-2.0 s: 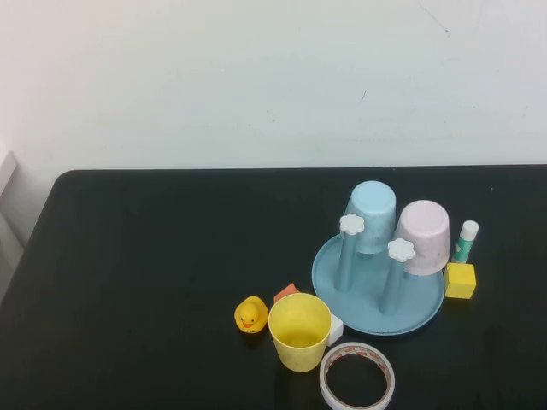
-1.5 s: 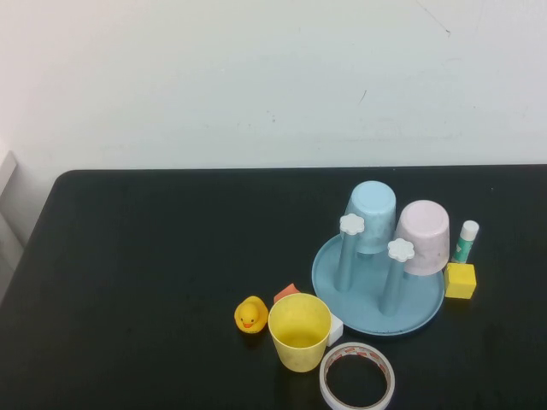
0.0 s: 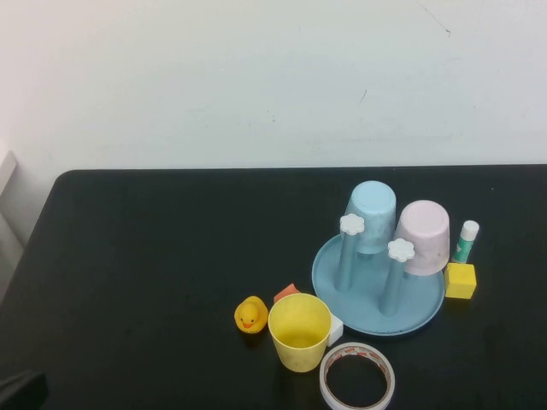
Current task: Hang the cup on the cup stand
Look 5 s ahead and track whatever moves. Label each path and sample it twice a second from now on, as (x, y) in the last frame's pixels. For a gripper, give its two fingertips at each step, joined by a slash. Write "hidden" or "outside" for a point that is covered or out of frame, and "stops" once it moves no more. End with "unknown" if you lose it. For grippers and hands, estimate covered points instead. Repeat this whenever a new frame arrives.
yellow plastic cup: (300, 331) (300, 331) (300, 331) (300, 331) (300, 331) (294, 325) (247, 285) (200, 245) (169, 212) (199, 205) (223, 199)
robot's left gripper: (25, 370)/(25, 370) (65, 284)/(65, 284) (178, 284)/(181, 287) (243, 266)/(273, 288) (266, 278)/(294, 297) (281, 295)/(282, 296) (259, 257)/(260, 258) (164, 247)/(165, 248) (112, 169)/(113, 170) (170, 170)/(171, 170) (166, 167)/(168, 168)
robot's right gripper: outside outside outside outside outside outside outside outside outside (526, 310)/(530, 308) (412, 172)/(421, 206)

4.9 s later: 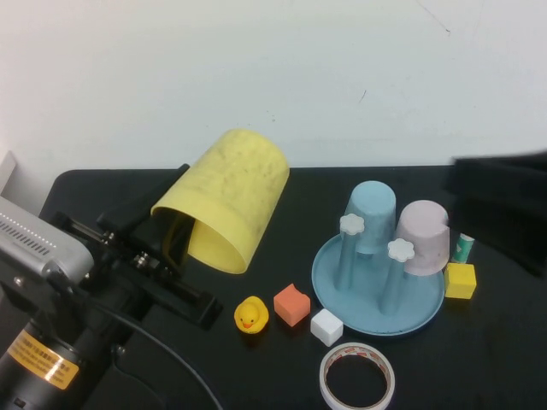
yellow plastic cup: (224, 200) (220, 199) (221, 201) (186, 179) (181, 184) (227, 141) (279, 140) (319, 179) (329, 185) (339, 191) (344, 205)
robot's left gripper: (166, 167)/(168, 168) (162, 166)/(164, 166) (163, 167)/(164, 168) (145, 160)/(146, 160) (142, 164)/(151, 166) (135, 188)/(174, 204) (153, 226)/(191, 251) (189, 267)/(215, 288) (190, 272)/(216, 293) stops
robot's right gripper: (446, 178)/(450, 212) (305, 152)/(325, 187) (241, 153)/(268, 188) (187, 133)/(220, 169) (182, 141)/(215, 170) (215, 116)/(247, 131) (258, 110)/(291, 82) (340, 161)/(377, 130) (335, 194)/(369, 167) (327, 198)/(358, 168) (322, 204)/(352, 175)

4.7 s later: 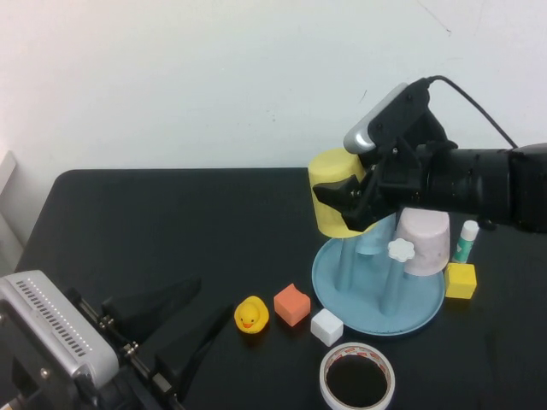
yellow plastic cup: (343, 193) (344, 213) (345, 233) (344, 246) stops
robot's left gripper: (191, 274)/(216, 294) (191, 275)/(215, 295) (190, 276)/(215, 295) (106, 329)/(107, 330) outside stops
robot's right gripper: (323, 189)/(354, 159) (323, 214)/(353, 187) (323, 216)/(359, 185) (375, 135)/(385, 127) (513, 186)/(513, 186) outside outside outside outside outside outside

